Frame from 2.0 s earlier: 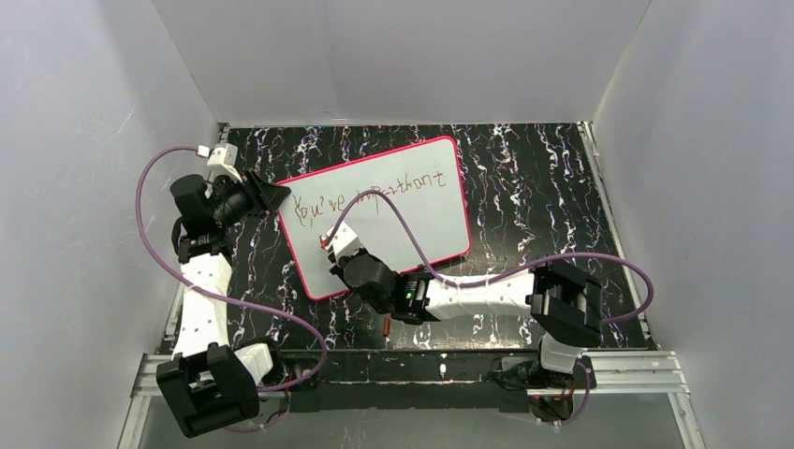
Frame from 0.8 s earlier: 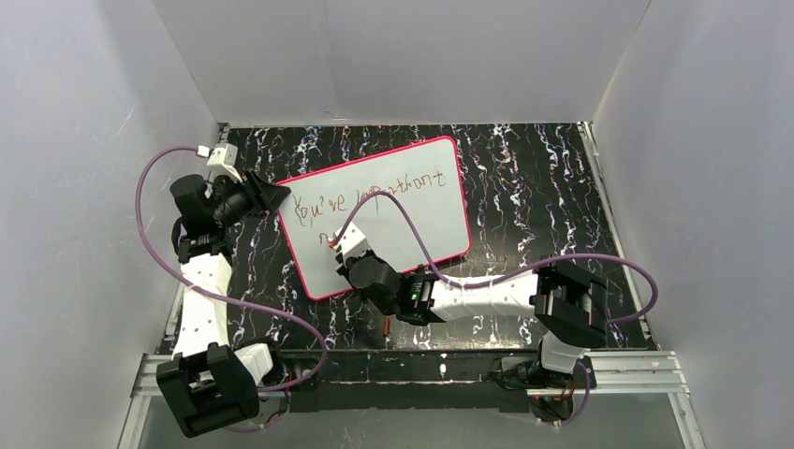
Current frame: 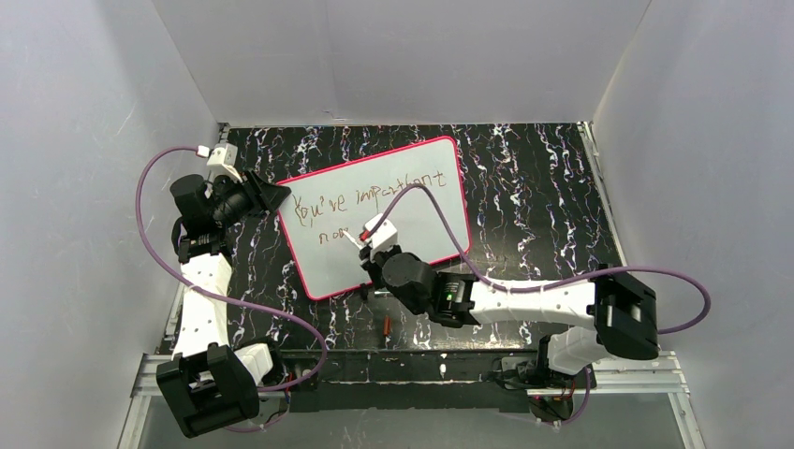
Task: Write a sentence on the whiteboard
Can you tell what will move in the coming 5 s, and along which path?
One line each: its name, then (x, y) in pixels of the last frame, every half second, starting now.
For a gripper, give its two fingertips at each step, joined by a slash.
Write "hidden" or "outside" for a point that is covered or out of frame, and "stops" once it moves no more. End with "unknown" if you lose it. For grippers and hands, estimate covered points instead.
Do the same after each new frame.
white marker pen: (357, 244) (370, 242) (367, 247) (373, 245) (387, 239) (420, 248) (453, 269) (457, 265) stops
robot's left gripper: (280, 188)/(289, 188) (280, 188)/(289, 187) (280, 187)/(289, 187) (280, 188)/(289, 187) (273, 190)/(296, 189) (237, 182)/(273, 175) (314, 237)/(344, 242) (355, 310)/(385, 319) (384, 323)/(398, 327) (385, 326)/(396, 329) (393, 324)/(402, 327)
robot's right gripper: (362, 252)/(365, 250) (372, 249)/(374, 247) (371, 254)/(373, 252) (371, 255)/(373, 253) (386, 247)/(388, 245) (425, 250)/(428, 249) (454, 275)/(457, 274) (457, 279)/(460, 278) (458, 269)/(461, 269) stops

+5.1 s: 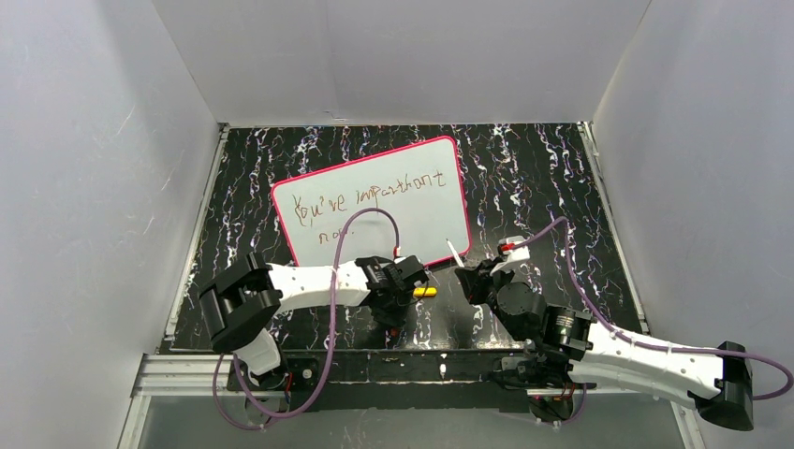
white marker pen: (458, 260) (455, 259) (446, 255) (436, 249) (431, 245) stops
red-brown marker cap: (392, 329) hidden hidden (409, 211) stops
robot's left gripper: (393, 324)/(399, 326) (397, 309)/(400, 309) (406, 213)/(408, 212) stops
robot's right gripper: (458, 268)/(461, 267) (458, 268)/(460, 267) (443, 259)/(445, 258) (433, 256)/(435, 255) (432, 252)/(435, 251) stops

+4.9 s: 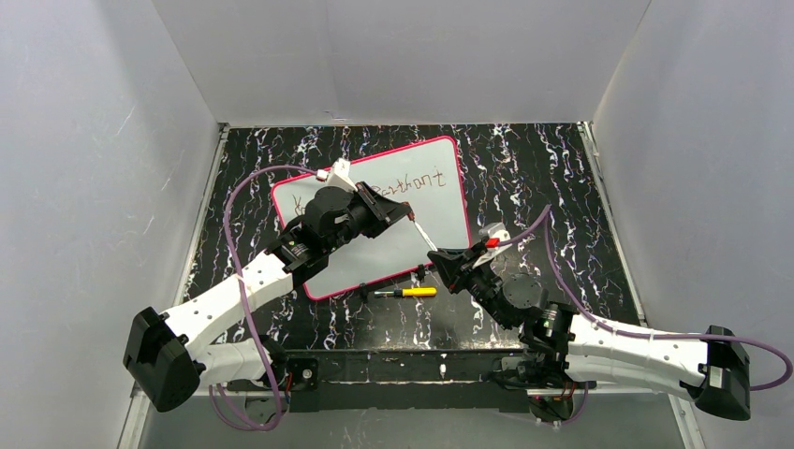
white marker pen: (428, 241) (428, 241) (428, 241) (427, 239) (426, 236) (422, 231) (418, 225) (415, 219) (426, 208) (445, 197) (441, 213)
red-brown marker cap: (409, 212) (409, 212) (409, 213) (410, 214) (412, 213) (410, 210) (407, 203) (403, 196) (418, 183) (442, 171) (435, 189)
robot's left gripper: (407, 208)/(409, 207) (407, 208)/(409, 206) (407, 210)/(408, 209) (407, 210)/(409, 209) (411, 211)/(413, 210) (410, 208)/(411, 206) (407, 200)/(409, 199) (405, 198)/(406, 197) (420, 211)/(421, 210) (426, 239)/(436, 236) (412, 198)/(432, 205)
robot's right gripper: (430, 250)/(433, 249) (430, 250)/(433, 249) (430, 250)/(433, 249) (430, 249)/(432, 248) (426, 242)/(429, 241) (423, 235)/(425, 233) (417, 225)/(420, 224) (414, 221)/(417, 219) (418, 214)/(421, 213) (438, 200)/(441, 200) (439, 216)/(441, 215)

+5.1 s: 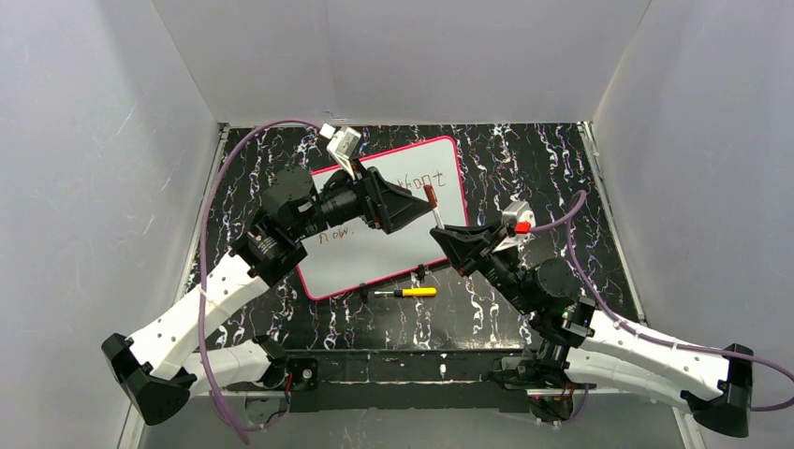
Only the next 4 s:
white marker pen: (438, 220) (431, 231) (425, 237) (422, 242) (422, 247) (452, 229) (489, 217) (496, 239) (478, 246)
red-brown marker cap: (431, 196) (421, 208) (414, 215) (412, 220) (412, 225) (447, 207) (488, 184) hidden (482, 226)
robot's left gripper: (412, 192)/(431, 203) (423, 203)/(431, 206) (424, 206)/(426, 207) (422, 210)/(425, 211) (422, 220)/(424, 221) (405, 188)/(430, 196) (277, 165)/(312, 157) (224, 226)/(264, 209) (219, 226)/(260, 211)
robot's right gripper: (434, 227)/(436, 225) (422, 240)/(424, 238) (421, 240)/(423, 238) (418, 242)/(420, 240) (418, 249)/(420, 247) (446, 224)/(449, 223) (510, 211)/(513, 211) (495, 236)/(508, 239) (503, 213)/(537, 219)

